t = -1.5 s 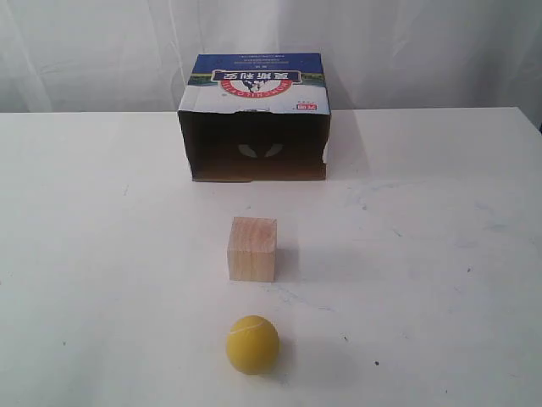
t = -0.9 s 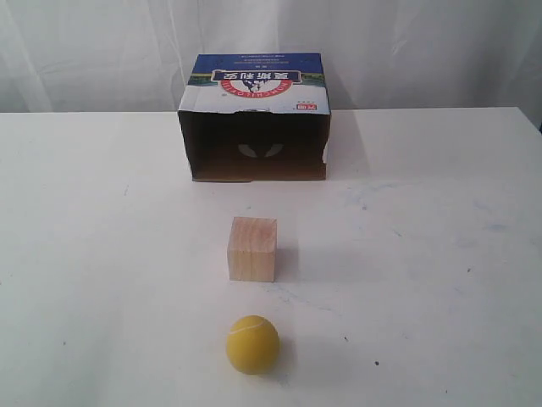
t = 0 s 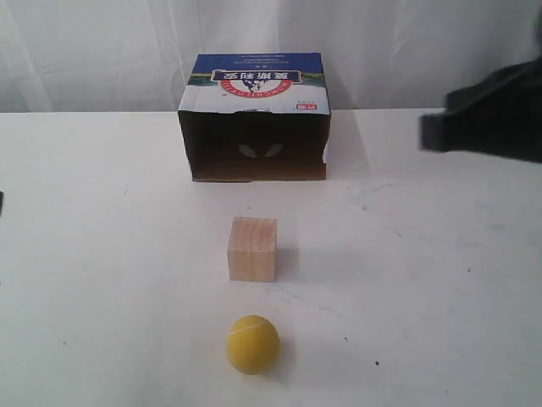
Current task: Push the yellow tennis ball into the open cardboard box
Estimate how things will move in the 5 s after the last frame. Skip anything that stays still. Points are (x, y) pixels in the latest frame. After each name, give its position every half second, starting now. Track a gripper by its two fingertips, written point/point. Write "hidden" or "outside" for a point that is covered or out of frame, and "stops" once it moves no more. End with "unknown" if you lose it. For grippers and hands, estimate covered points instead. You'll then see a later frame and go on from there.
yellow tennis ball: (252, 344) (252, 344) (252, 344) (256, 345) (271, 330) (282, 323) (286, 327) (288, 336) (297, 337) (316, 321) (325, 312)
robot's left gripper: outside (52, 150)/(55, 151) stops
robot's right gripper: (454, 99)/(454, 99) (254, 274)/(254, 274) (230, 333)/(231, 332) (241, 340)/(241, 340) (272, 311)/(272, 311) (297, 293)/(297, 293) (285, 268)/(285, 268) (272, 314)/(272, 314) (296, 316)/(296, 316) (335, 282)/(335, 282) (335, 276)/(335, 276)

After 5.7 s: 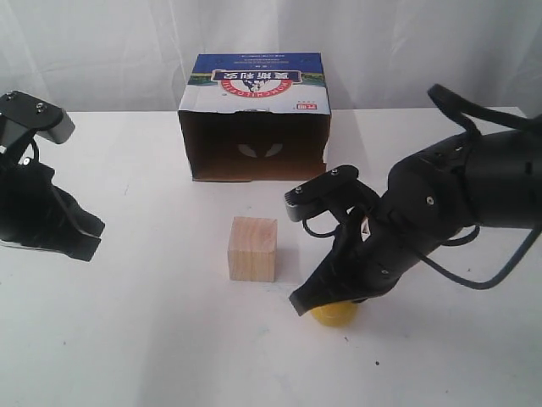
yellow tennis ball: (335, 302) (343, 285) (351, 269) (358, 249) (355, 245) (356, 244) (356, 245) (351, 245) (343, 238) (346, 229) (346, 220)
robot's right gripper: (332, 289)/(332, 289) (334, 246)/(334, 246) (362, 224)/(362, 224) (354, 236)/(354, 236) (345, 218)/(345, 218) (340, 186)/(340, 186) (366, 218)/(366, 218) (350, 229)/(350, 229) (333, 217)/(333, 217) (347, 176)/(348, 176) (355, 212)/(355, 212)

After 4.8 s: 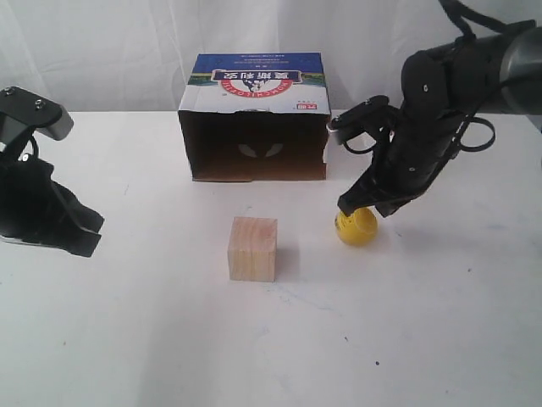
yellow tennis ball: (356, 226) (331, 211) (320, 196) (306, 183) (292, 178) (286, 188) (282, 190) (267, 155) (252, 120) (241, 119) (229, 138)
robot's left gripper: (52, 147)/(56, 148) (52, 146)/(55, 147) (52, 146)/(55, 147) (51, 143)/(54, 144) (51, 144)/(55, 145) (52, 146)/(55, 147) (51, 144)/(54, 145) (51, 142)/(54, 143) (51, 143)/(54, 144) outside outside
robot's right gripper: (376, 207)/(376, 207) (322, 185)/(322, 185) (321, 139)/(321, 139) (319, 189)/(319, 188) (298, 91)/(298, 91) (297, 171)/(297, 171) (283, 198)/(283, 198) (257, 89)/(257, 89) (271, 91)/(271, 91) (330, 66)/(330, 66) (428, 154)/(428, 154)

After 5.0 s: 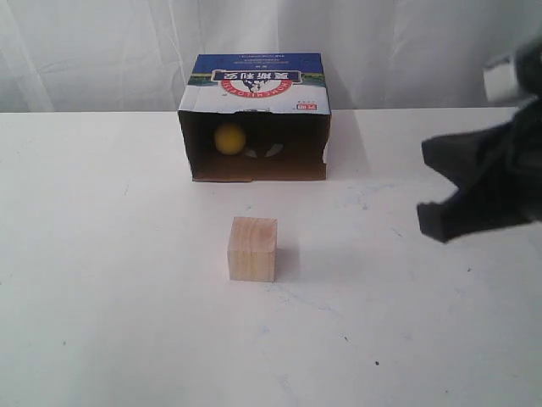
yellow tennis ball: (229, 138) (229, 151) (248, 154) (262, 150) (261, 149) (254, 155) (243, 153) (224, 145) (230, 135) (235, 122) (236, 111)
robot's right gripper: (428, 154)/(428, 154) (467, 207)/(467, 207) (467, 210)/(467, 210) (502, 273)/(502, 273) (510, 329)/(510, 328) (512, 330)/(512, 330) (514, 329)/(514, 329) (522, 327)/(523, 327) (527, 325)/(527, 325) outside outside

